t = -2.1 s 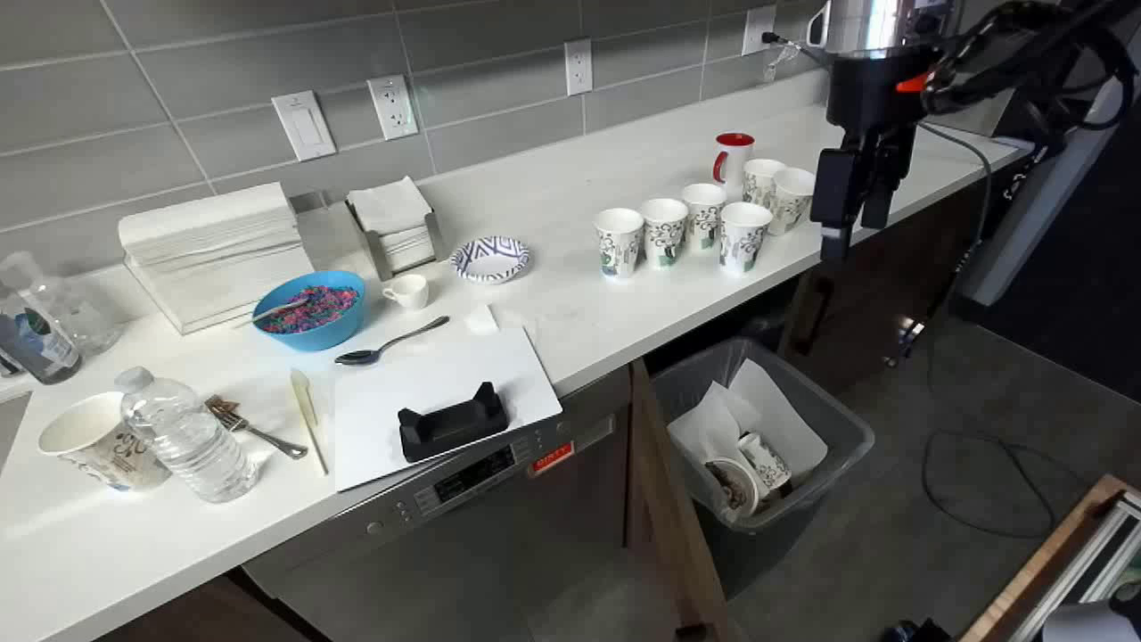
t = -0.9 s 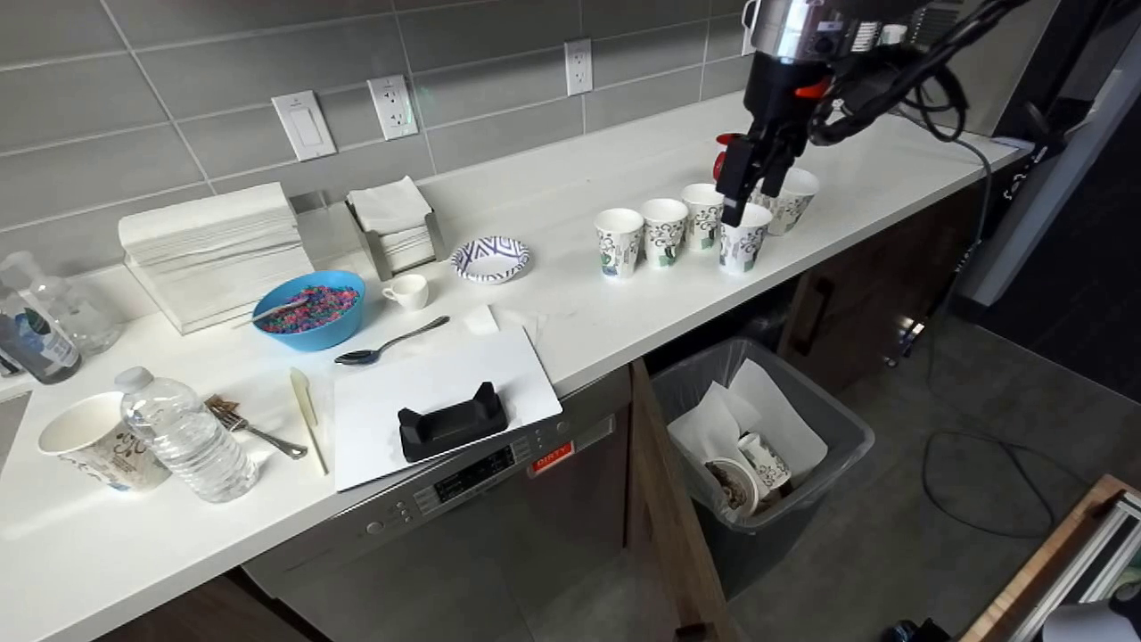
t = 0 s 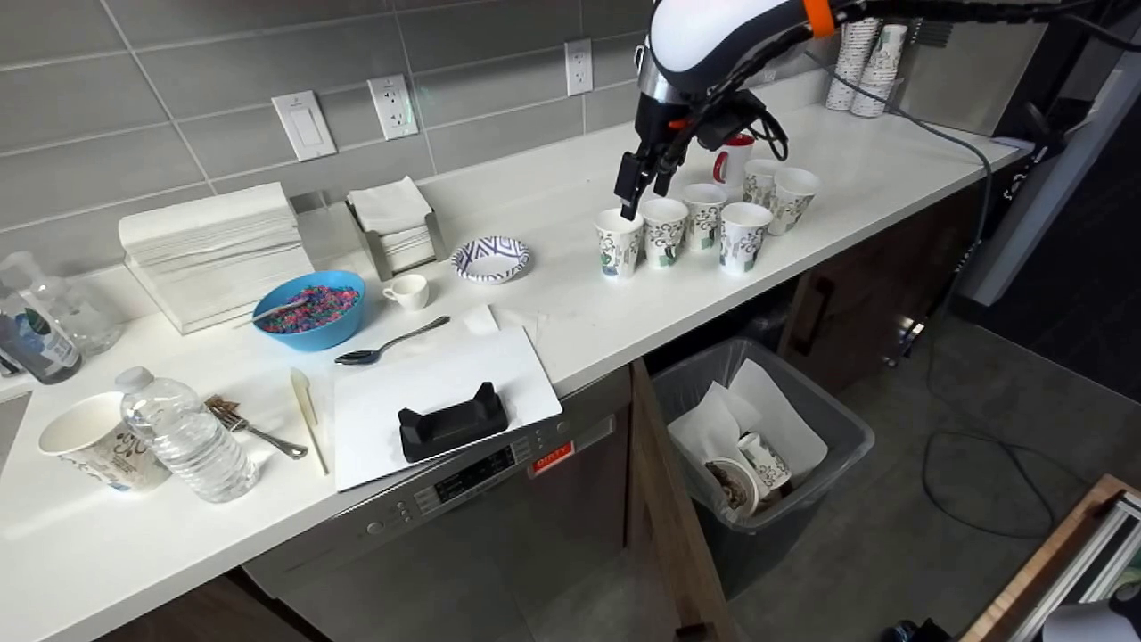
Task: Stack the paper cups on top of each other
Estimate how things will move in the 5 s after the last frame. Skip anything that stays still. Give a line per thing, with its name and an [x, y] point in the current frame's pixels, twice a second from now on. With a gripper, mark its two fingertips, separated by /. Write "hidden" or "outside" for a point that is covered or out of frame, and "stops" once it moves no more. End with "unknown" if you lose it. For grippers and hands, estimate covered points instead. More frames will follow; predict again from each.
patterned paper cup: [742, 237] [742, 237] [742, 237] [742, 237] [742, 237] [743, 238] [745, 239] [751, 229] [750, 208] [719, 188] [681, 169]
gripper: [659, 193]/[631, 216] [683, 163]/[649, 182] [738, 159]/[697, 173] [743, 193]/[701, 205] [748, 206]/[706, 217] [746, 216]/[710, 226] [735, 227]/[724, 230] [737, 219]/[735, 219] [738, 198]/[736, 199] [705, 174]/[704, 175] [670, 160]/[669, 162]

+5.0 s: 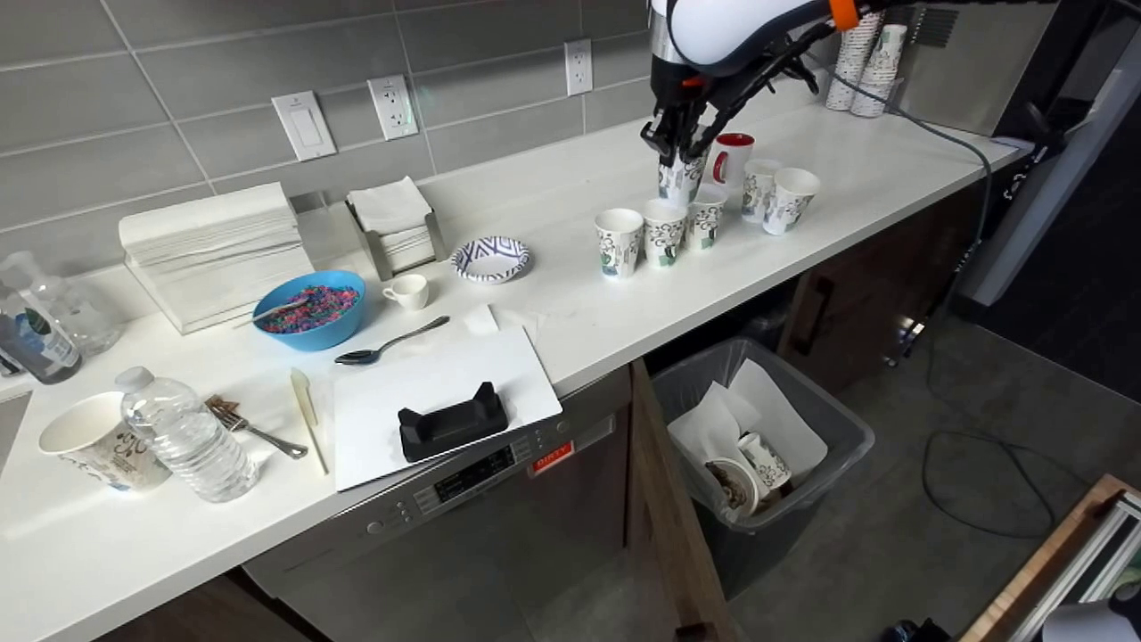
patterned paper cup: [681, 169] [657, 173] [643, 177] stops
gripper: [670, 160]/[669, 162] [643, 169]/[642, 170] [630, 173]/[629, 174] [627, 174]/[626, 175] [630, 174]/[629, 176] [630, 177]/[629, 179] [633, 177]/[630, 180] [638, 163]/[624, 184] [629, 104]/[602, 135] [711, 38]/[670, 64] [749, 42]/[704, 62]

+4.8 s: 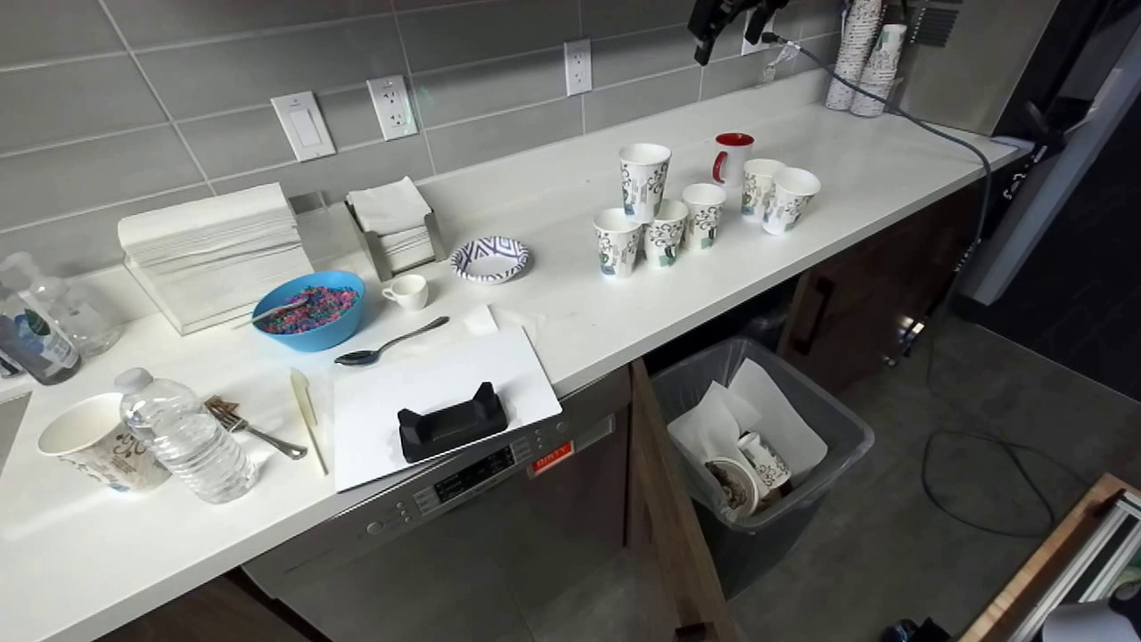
gripper: [750, 40]/[705, 60] [774, 34]/[724, 52] [850, 52]/[793, 59] [850, 102]/[797, 100] [834, 131]/[785, 123] [829, 135]/[781, 126] [854, 156]/[805, 151] [861, 186]/[813, 183] [838, 197]/[797, 193] [814, 201]/[799, 198] [800, 186]/[799, 186]

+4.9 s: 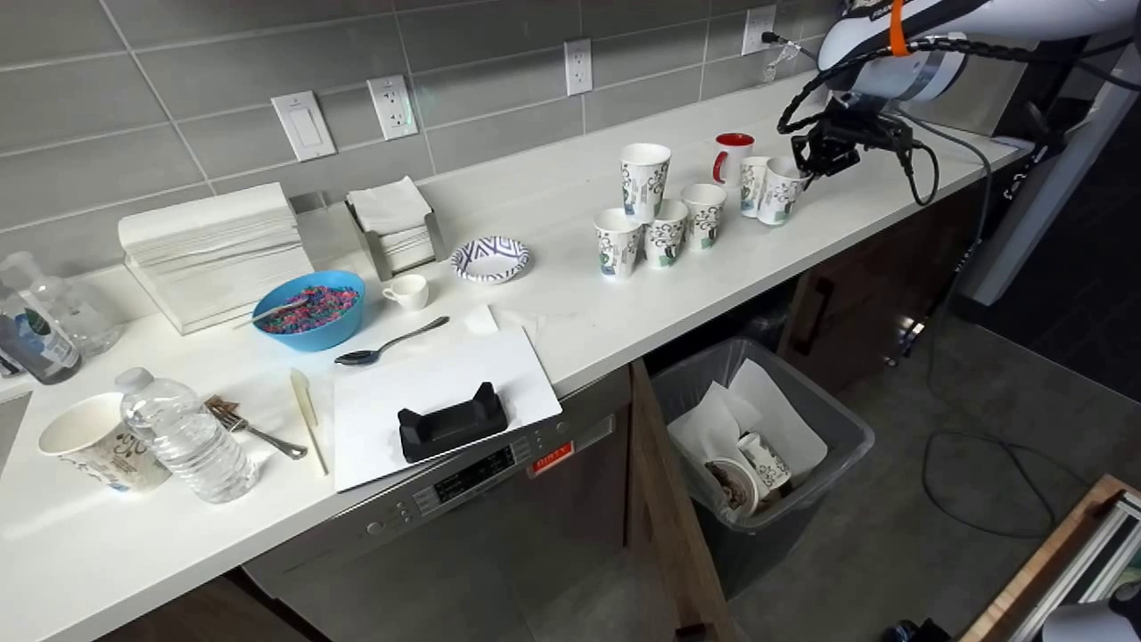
patterned paper cup: [781, 191] [788, 182] [784, 173] [778, 165] [759, 157] [746, 157] [726, 166] [711, 166] [698, 166] stops
gripper: [801, 189]/[799, 188] [807, 178]/[806, 178] [812, 165]/[811, 165] [800, 155]/[798, 155] [779, 147]/[778, 147] [766, 145]/[765, 145] [746, 154]/[745, 154] [727, 153]/[726, 153] [716, 155]/[715, 155] [710, 157]/[709, 157] [710, 158]/[703, 159]

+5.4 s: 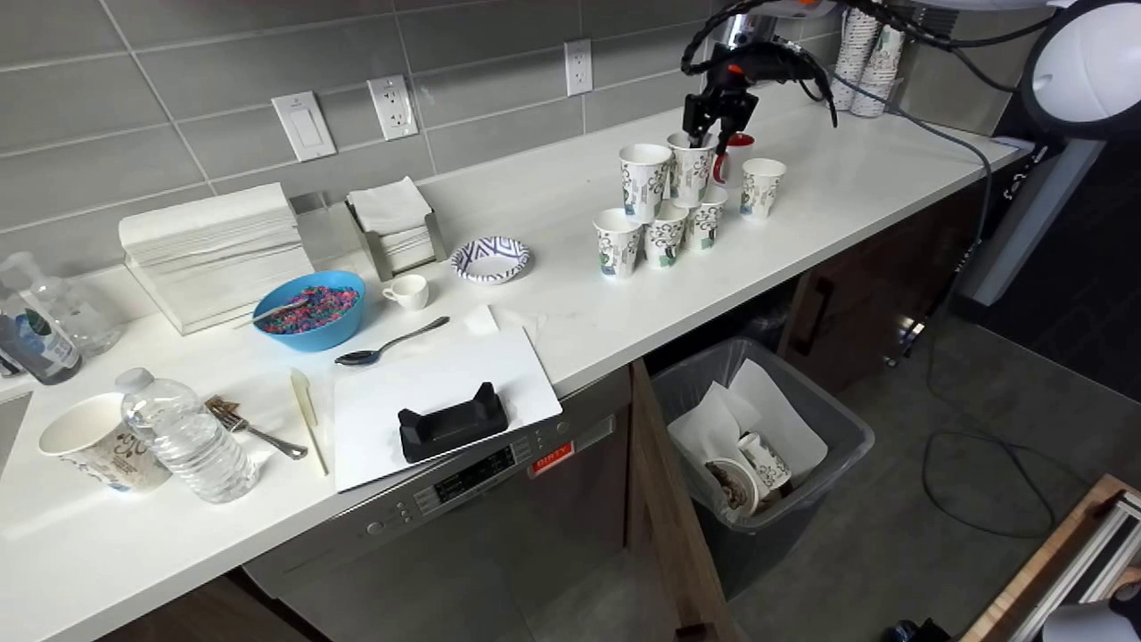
patterned paper cup: [759, 189] [759, 189] [759, 189] [759, 189] [759, 189] [759, 189] [758, 189] [756, 175] [751, 133] [746, 91] [732, 69]
gripper: [718, 155]/[695, 158] [737, 126]/[700, 127] [779, 98]/[740, 98] [786, 125]/[748, 126] [796, 143]/[758, 147] [799, 151]/[763, 156] [786, 166]/[771, 168] [777, 173]/[776, 173] [783, 138]/[781, 138] [779, 73]/[778, 73] [757, 36]/[756, 37]

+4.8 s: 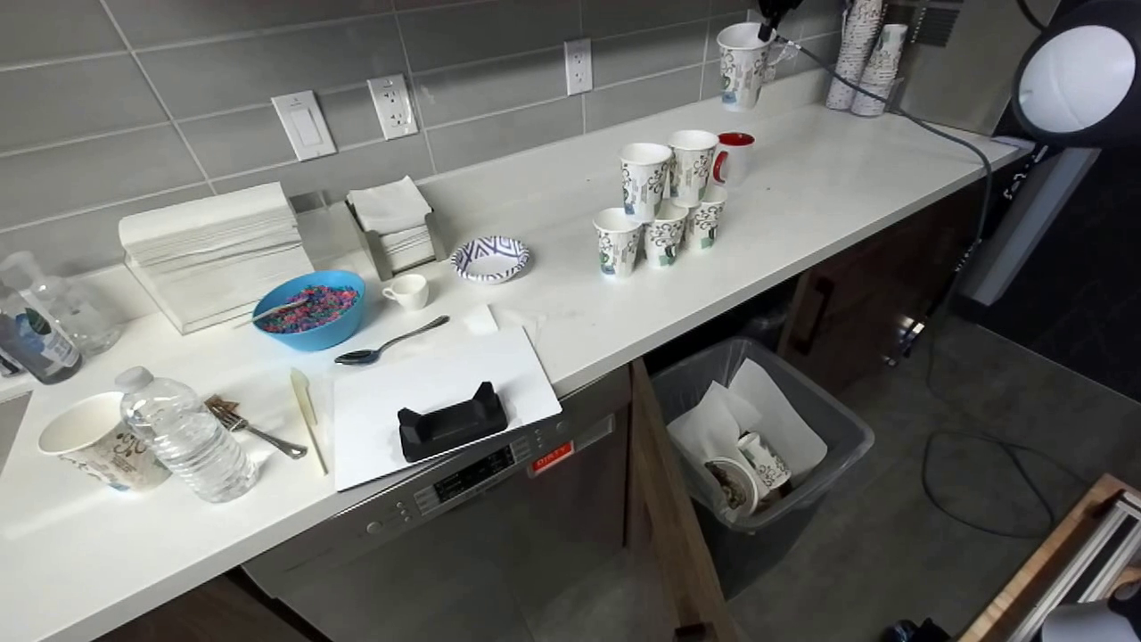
patterned paper cup: [743, 66] [712, 75] [684, 87] [676, 94] [681, 92] [683, 96] [681, 103] stops
gripper: [768, 39]/[766, 40] [737, 46]/[736, 46] [704, 54]/[703, 54] [697, 63]/[696, 64] [706, 60]/[704, 61] [706, 64]/[704, 64] [703, 75]/[702, 75] [700, 81]/[699, 81] [705, 84]/[689, 86] [711, 69]/[679, 73] [711, 43]/[681, 44]

